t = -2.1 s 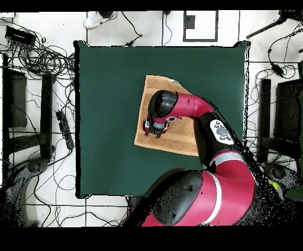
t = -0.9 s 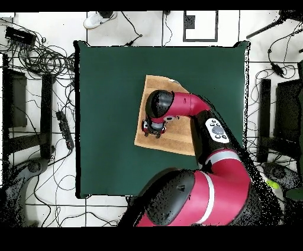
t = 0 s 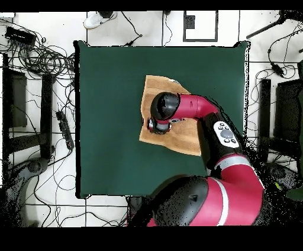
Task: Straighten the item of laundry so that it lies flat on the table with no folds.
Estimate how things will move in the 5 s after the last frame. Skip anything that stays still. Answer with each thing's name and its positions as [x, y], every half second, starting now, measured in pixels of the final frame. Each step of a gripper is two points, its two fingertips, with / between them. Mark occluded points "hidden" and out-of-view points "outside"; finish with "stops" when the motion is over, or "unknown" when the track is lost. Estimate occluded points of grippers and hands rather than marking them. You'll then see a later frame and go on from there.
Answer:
gripper: [154, 132]/[162, 133] [162, 124]/[171, 126] [162, 125]/[171, 126] [163, 123]/[171, 126] [165, 120]/[171, 125] [165, 120]/[171, 125] [165, 120]/[171, 125] [165, 120]/[171, 125] [165, 119]/[170, 125] [165, 119]/[170, 125] [162, 122]/[169, 126]

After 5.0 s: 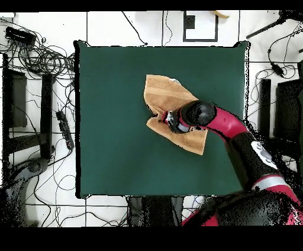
tan towel: [177, 113] [177, 113] [177, 113] [177, 113] [177, 113] [177, 113] [177, 113] [177, 113] [177, 110] [193, 95] [205, 86]
gripper: [162, 122]/[169, 126] [161, 127]/[170, 129] [180, 124]/[190, 126] [193, 114]/[204, 116] [198, 106]/[208, 109] [190, 107]/[199, 110] [182, 114]/[190, 118] [181, 117]/[190, 120] [184, 114]/[193, 115] [200, 94]/[208, 92] [213, 80]/[221, 78]

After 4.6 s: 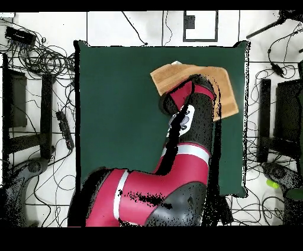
tan towel: [196, 92] [205, 86] [205, 85] [204, 91] [202, 93] [199, 93] [194, 94] [187, 95] [186, 95] stops
gripper: [202, 91]/[210, 89] [214, 80]/[222, 78] [218, 82]/[224, 88] [218, 91]/[222, 99] [215, 94]/[219, 102] [208, 97]/[212, 105] [202, 100]/[205, 107] [192, 102]/[195, 110] [191, 102]/[194, 110] stops

